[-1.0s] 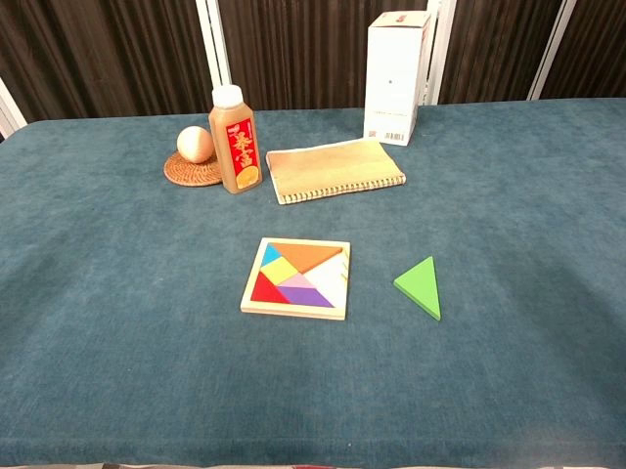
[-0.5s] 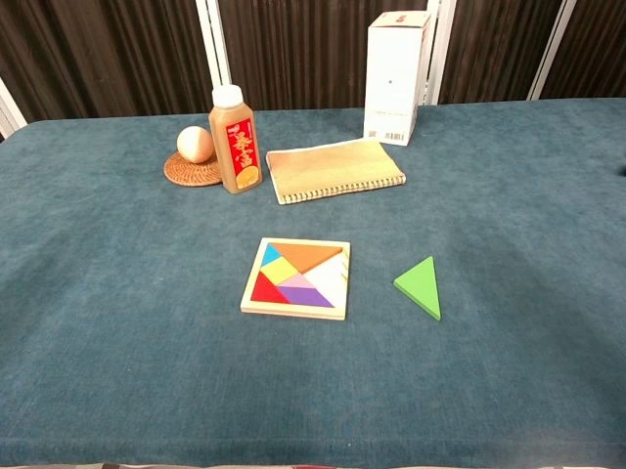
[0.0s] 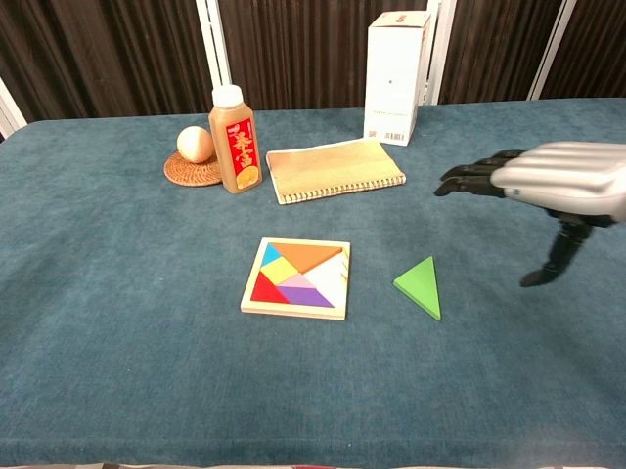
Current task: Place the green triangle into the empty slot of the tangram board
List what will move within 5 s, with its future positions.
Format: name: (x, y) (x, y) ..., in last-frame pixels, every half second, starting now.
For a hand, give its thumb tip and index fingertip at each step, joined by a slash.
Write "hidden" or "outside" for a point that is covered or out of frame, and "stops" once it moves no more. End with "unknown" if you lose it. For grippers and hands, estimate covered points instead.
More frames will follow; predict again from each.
green triangle: (422, 285) (422, 285) (422, 285) (420, 281) (416, 270) (366, 241) (335, 248) (335, 259) (328, 263) (326, 268) (325, 272)
right robot hand: (521, 283)/(435, 193) (476, 290)/(416, 239) (454, 299)/(408, 263) (443, 293)/(410, 264) (432, 277)/(409, 251) (381, 249)/(363, 222) (351, 255)/(334, 228) (351, 266)/(334, 239) (343, 269)/(327, 242) (341, 274)/(324, 246) (341, 277)/(322, 251)

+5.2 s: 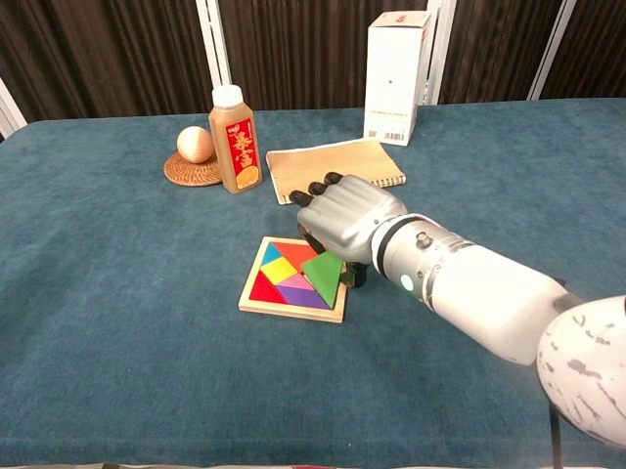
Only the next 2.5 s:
right robot hand: (341, 278)/(322, 253) (343, 277)/(314, 242) (354, 277)/(318, 236) (362, 287)/(323, 247) (362, 291)/(317, 247) (362, 286)/(311, 234)

